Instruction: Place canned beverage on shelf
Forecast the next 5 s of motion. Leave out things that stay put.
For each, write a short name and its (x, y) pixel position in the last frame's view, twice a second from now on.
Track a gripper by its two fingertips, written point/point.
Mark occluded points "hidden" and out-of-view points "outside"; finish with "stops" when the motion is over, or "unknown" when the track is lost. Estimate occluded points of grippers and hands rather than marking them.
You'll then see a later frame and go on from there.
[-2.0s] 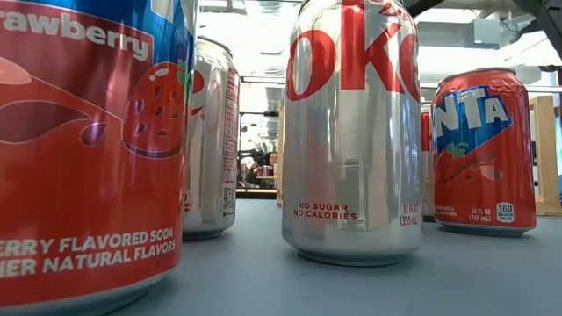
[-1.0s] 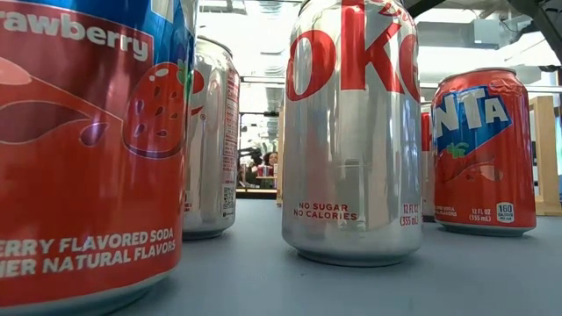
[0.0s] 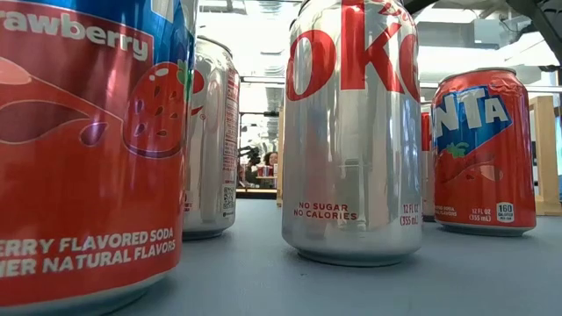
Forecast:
robot's right gripper: (314, 139)/(321, 140) (314, 139)/(322, 140) (313, 138)/(321, 140) (312, 138)/(320, 140) (314, 144)/(322, 146) (313, 144)/(321, 146) (314, 144)/(321, 146) (318, 146)/(325, 147) (327, 131)/(335, 132) (332, 134)/(334, 134) (317, 138)/(317, 138)

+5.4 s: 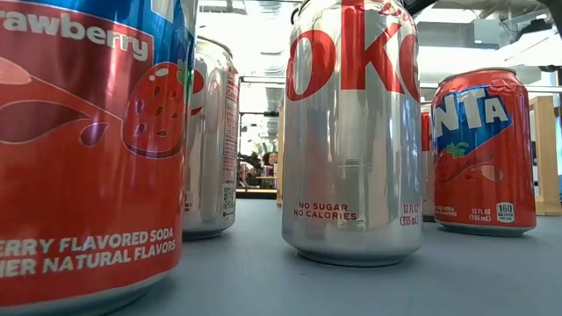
robot's left gripper: (147, 69)/(143, 37) (147, 69)/(144, 38) (147, 69)/(144, 38) (147, 69)/(144, 38) (147, 69)/(144, 38) (147, 69)/(143, 36) (152, 58)/(146, 21) (158, 23)/outside (142, 20)/outside (71, 2)/outside (68, 48)/outside
robot's right gripper: (317, 145)/(317, 145) (317, 144)/(317, 144) (319, 144)/(319, 144) (323, 146)/(323, 146) (326, 147)/(326, 147) (358, 90)/(358, 90) (391, 92)/(391, 91) outside/(385, 12) outside/(381, 5) outside/(379, 22) (380, 5)/(375, 29)

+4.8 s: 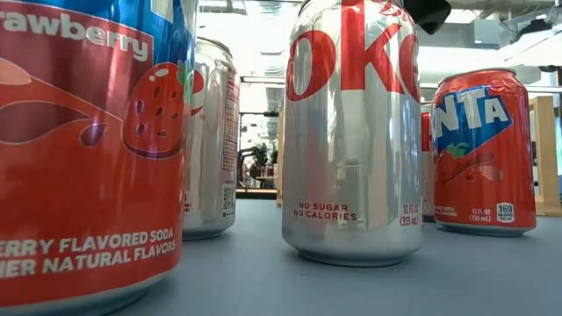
robot's left gripper: (58, 14)/outside (62, 50)/outside (62, 40)/outside (63, 62)/outside (82, 10)/outside outside outside outside outside outside outside
robot's right gripper: (380, 5)/(375, 29) (382, 7)/(376, 31) (382, 8)/(376, 31) (380, 15)/(376, 37) (377, 16)/(374, 37) outside/(344, 11) outside outside outside outside outside

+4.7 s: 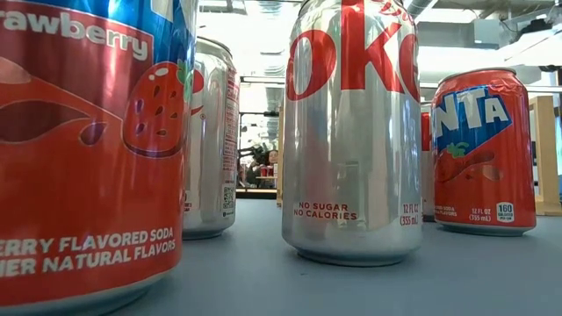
robot's right gripper: outside outside outside outside outside outside outside/(172, 0) outside (324, 81)/(332, 87) (325, 119)/(331, 124) (318, 148)/(323, 151)

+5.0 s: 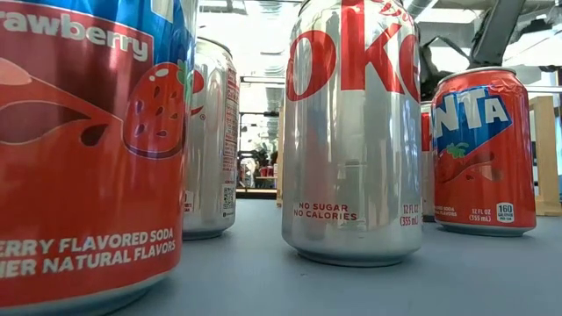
robot's right gripper: (318, 148)/(323, 151) (318, 155)/(324, 158) (318, 155)/(324, 159) (317, 158)/(326, 163) (317, 159)/(327, 165) (310, 163)/(321, 168) (313, 168)/(323, 174) (312, 165)/(319, 169) (314, 155)/(321, 159) stops

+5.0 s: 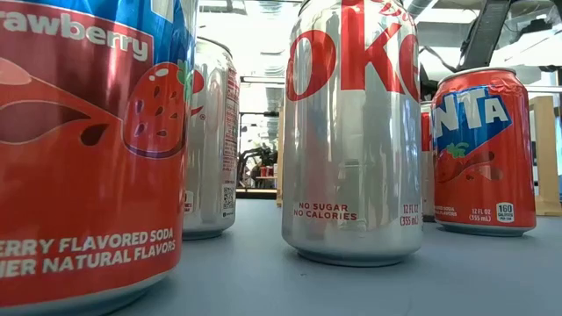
robot's right gripper: (315, 153)/(322, 157) (309, 162)/(316, 167) (306, 163)/(314, 169) (308, 155)/(316, 160) (311, 162)/(318, 166) (312, 162)/(320, 167) (311, 165)/(323, 172) (313, 172)/(324, 177) (316, 183)/(330, 189) (330, 172)/(344, 177) (377, 101)/(385, 115)

